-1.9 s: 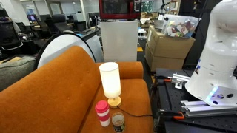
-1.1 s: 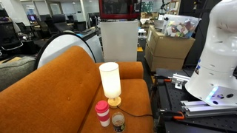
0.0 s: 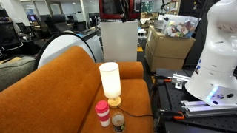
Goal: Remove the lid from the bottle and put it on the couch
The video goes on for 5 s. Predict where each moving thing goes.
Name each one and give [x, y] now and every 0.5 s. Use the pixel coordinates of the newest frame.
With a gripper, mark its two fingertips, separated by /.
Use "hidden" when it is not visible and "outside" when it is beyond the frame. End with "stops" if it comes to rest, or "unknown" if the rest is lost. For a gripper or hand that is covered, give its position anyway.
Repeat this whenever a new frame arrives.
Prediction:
gripper: [127, 18]/[124, 22] [119, 34]/[120, 36] [113, 47]/[118, 49] [112, 47]/[117, 49] [97, 60]/[104, 66] [91, 70]/[98, 76] [89, 70]/[97, 76] [92, 81]/[98, 88] [92, 91]/[97, 99] [92, 92]/[97, 100] [95, 95]/[99, 102]

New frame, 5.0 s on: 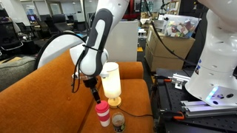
pink bottle lid: [102, 106] [102, 106] [102, 106] [102, 106] [102, 106] [100, 106] [95, 107] [95, 119] [101, 131] hidden hidden
gripper: [95, 95]/[99, 102] [96, 95]/[98, 103] [96, 96]/[97, 104] [100, 100]/[102, 109] [101, 102]/[103, 110] [100, 102]/[101, 109] [95, 101]/[96, 109] [93, 113]/[98, 122] [96, 130]/outside outside outside

